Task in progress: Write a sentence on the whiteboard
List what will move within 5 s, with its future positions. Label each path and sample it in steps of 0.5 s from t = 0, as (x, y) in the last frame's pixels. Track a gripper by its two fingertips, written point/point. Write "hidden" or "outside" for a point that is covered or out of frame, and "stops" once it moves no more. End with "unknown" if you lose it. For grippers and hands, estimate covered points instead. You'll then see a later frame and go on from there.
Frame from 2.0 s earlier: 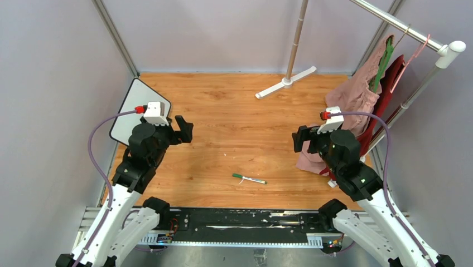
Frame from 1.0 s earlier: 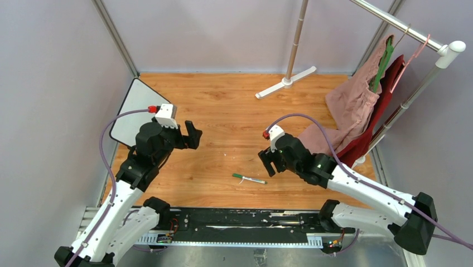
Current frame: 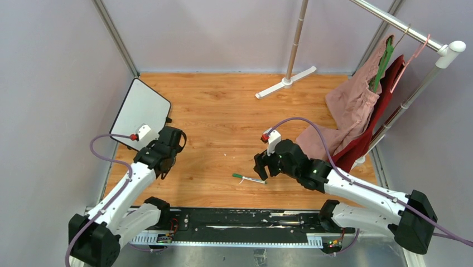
black-framed whiteboard: (140, 116) (140, 116) (140, 116) (141, 116) (141, 117) (141, 115) (149, 110) (177, 103) (213, 103) (224, 105) (225, 105)
robot's left gripper: (160, 157)/(171, 146) (159, 155)/(166, 144) (158, 152)/(163, 142) (159, 151)/(164, 143) (160, 150)/(163, 145) (161, 148)/(163, 145) (164, 144)/(166, 141) (181, 140)/(184, 138) (205, 138)/(208, 137) (208, 141)/(217, 141) (195, 134)/(215, 132)
robot's right gripper: (254, 168)/(268, 158) (256, 166)/(270, 155) (256, 165)/(271, 153) (257, 165)/(272, 153) (258, 165)/(273, 153) (259, 164)/(274, 153) (259, 164)/(274, 152) (260, 163)/(275, 152) (262, 164)/(278, 153) stops

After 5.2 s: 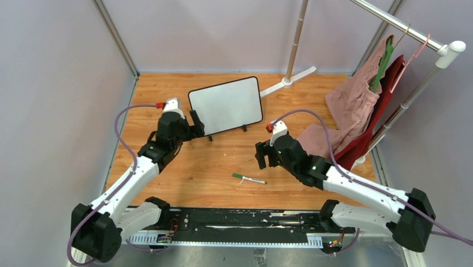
robot's left gripper: (183, 128)/(202, 124) (181, 122)/(197, 116) (187, 113)/(201, 109) (188, 110)/(200, 107) (193, 112)/(202, 110) (198, 115)/(201, 114) (199, 116)/(201, 116) (200, 118)/(202, 118) (202, 122)/(204, 122) (201, 124)/(203, 124) (202, 127)/(205, 127)
robot's right gripper: (256, 155)/(273, 147) (246, 141)/(261, 137) (243, 134)/(253, 132) (241, 132)/(249, 130) (242, 128)/(247, 127) (243, 128)/(246, 128) (244, 128)/(247, 128) (248, 130)/(251, 129) (252, 131)/(254, 130) (252, 131)/(255, 131) (253, 133)/(262, 132)

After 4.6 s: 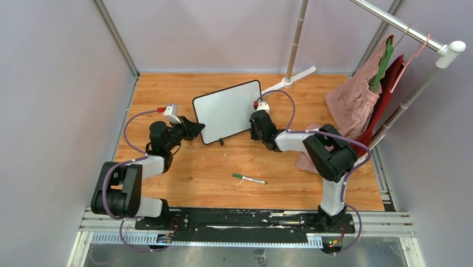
white marker pen: (251, 179) (251, 179) (251, 179) (251, 179) (251, 179) (251, 179) hidden hidden hidden (258, 168) (253, 165)
green marker cap: (237, 176) (237, 176) (237, 176) (237, 176) (237, 176) (237, 176) hidden hidden hidden (252, 155) (248, 150)
robot's left gripper: (201, 124)/(203, 124) (202, 127)/(205, 127) (194, 125)/(204, 123) (166, 120)/(184, 114) (168, 128)/(188, 126) (172, 132)/(193, 132) (175, 133)/(195, 134) (176, 132)/(195, 134) (176, 133)/(196, 134) (181, 131)/(199, 132) (210, 133)/(220, 137)
robot's right gripper: (252, 131)/(255, 131) (253, 133)/(263, 132) (253, 133)/(268, 132) (252, 137)/(265, 132) (250, 176)/(259, 167) (252, 182)/(260, 174) (258, 179)/(259, 178) (257, 181)/(264, 178) (258, 178)/(258, 178) (262, 169)/(262, 169) (256, 167)/(256, 166)

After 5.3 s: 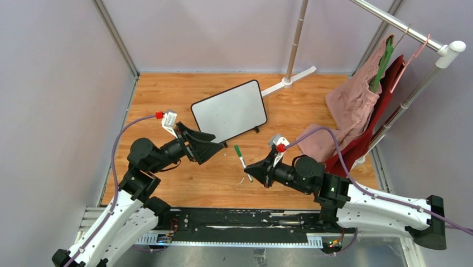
white marker pen: (244, 164) (241, 160) (238, 158) (232, 157) (229, 158) (228, 158) (225, 159) (222, 161) (221, 162) (228, 167) (258, 164)
green marker cap: (238, 150) (236, 146) (234, 143) (227, 142) (223, 142) (222, 143) (219, 143) (216, 145) (214, 145) (207, 140) (203, 133)
robot's left gripper: (215, 137)/(223, 144) (216, 138)/(223, 145) (217, 137)/(223, 144) (222, 137)/(226, 144) (224, 139)/(226, 142) (225, 141)/(226, 142) (223, 142)/(223, 143) (221, 145)/(221, 146) (219, 146)/(219, 146) (213, 139)/(214, 140) (204, 124)/(205, 125)
robot's right gripper: (246, 167)/(246, 167) (243, 162)/(243, 161) (239, 161)/(239, 161) (231, 160)/(232, 160) (230, 161)/(230, 161) (228, 161)/(228, 161) (222, 167)/(230, 155) (214, 169)/(220, 159) (216, 164)/(217, 163) (225, 168)/(226, 168) (250, 163)/(251, 163)

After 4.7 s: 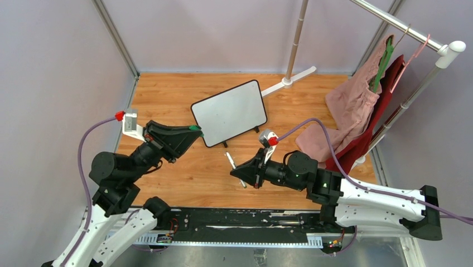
white marker pen: (236, 170) (276, 159) (281, 165) (282, 166) (282, 166) (282, 165) (265, 169) (250, 174) (238, 176) (235, 157) (232, 140)
green marker cap: (194, 128) (210, 136) hidden hidden hidden (242, 178) (242, 178) hidden hidden hidden (242, 178)
robot's left gripper: (201, 127)/(201, 128) (214, 137)/(215, 137) (228, 167)/(229, 167) (232, 174)/(233, 174) (234, 175)/(239, 175) (230, 166)/(244, 168) (221, 145)/(232, 154) (231, 153)/(234, 171) (234, 163)/(234, 169) (230, 157)/(230, 158) (214, 129)/(214, 129)
robot's right gripper: (232, 170)/(232, 170) (272, 157)/(272, 157) (279, 164)/(280, 164) (280, 166)/(280, 166) (280, 166)/(280, 166) (280, 166)/(281, 165) (265, 169)/(265, 168) (237, 177)/(237, 176) (234, 181)/(235, 180) (232, 185)/(236, 164) (221, 154)/(228, 136)

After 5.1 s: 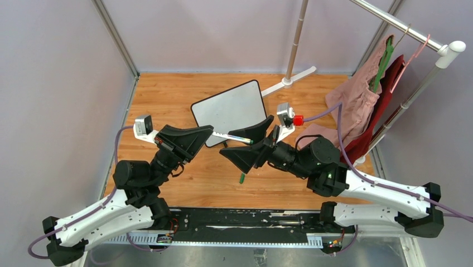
white marker pen: (231, 137) (228, 135) (228, 135) (228, 135) (228, 135) (228, 135) (232, 129) (250, 123) (263, 133) (272, 137) (283, 138)
robot's left gripper: (213, 127)/(212, 127) (210, 126)/(210, 126) (210, 125)/(210, 125) (212, 125)/(212, 125) (212, 125)/(212, 125) (212, 125)/(211, 125) (207, 128)/(202, 131) (166, 139)/(183, 137) (171, 129)/(195, 127) (187, 131)/(203, 126) (213, 151)/(229, 148)
robot's right gripper: (221, 149)/(228, 132) (220, 135)/(225, 128) (221, 130)/(225, 124) (219, 129)/(222, 125) (218, 130)/(221, 126) (218, 130)/(219, 128) (224, 129)/(225, 128) (246, 115)/(248, 114) (259, 130)/(261, 129) (262, 132)/(264, 131) (282, 131)/(284, 131)

